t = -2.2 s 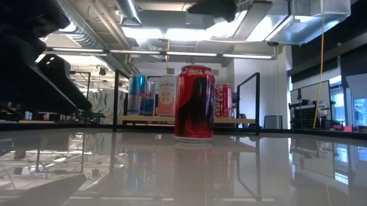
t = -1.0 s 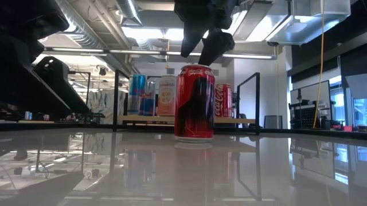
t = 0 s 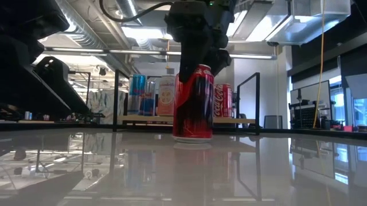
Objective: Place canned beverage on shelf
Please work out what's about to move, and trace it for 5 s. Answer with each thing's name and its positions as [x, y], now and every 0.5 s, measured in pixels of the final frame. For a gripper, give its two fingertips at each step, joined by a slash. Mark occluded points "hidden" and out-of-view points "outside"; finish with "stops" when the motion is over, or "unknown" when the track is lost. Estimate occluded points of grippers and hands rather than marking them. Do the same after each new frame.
red and black Coca-Cola can: [193, 104] [217, 60] [231, 64] [233, 86] [231, 90] [229, 94] [228, 96] stops
robot's right gripper: [185, 83]/[199, 91] [207, 44]/[218, 53] [223, 51]/[237, 54] [224, 74]/[239, 76] [221, 79]/[236, 82] [220, 79]/[235, 82] [218, 87]/[233, 89] [218, 87]/[233, 89] [217, 86]/[231, 88] [215, 84]/[234, 87] [224, 49]/[239, 52]

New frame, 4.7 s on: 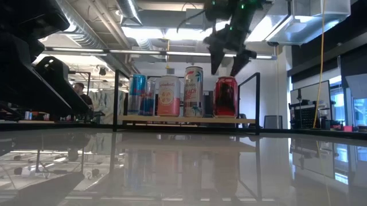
robot's left gripper: [87, 112]/[69, 114] [83, 113]/[62, 113] [112, 120]/[81, 116] [142, 97]/[124, 76] [140, 45]/[131, 35] [88, 43]/[88, 43] [85, 47]/[85, 47] [85, 58]/[85, 57] [86, 53]/[86, 53] stops
robot's right gripper: [213, 76]/[232, 80] [236, 24]/[248, 32] [279, 1]/[268, 29] [272, 41]/[267, 63] [260, 37]/[255, 47] [267, 29]/[266, 31] [284, 45]/[283, 45] [294, 55]/[294, 55] [295, 60]/[295, 60] stops

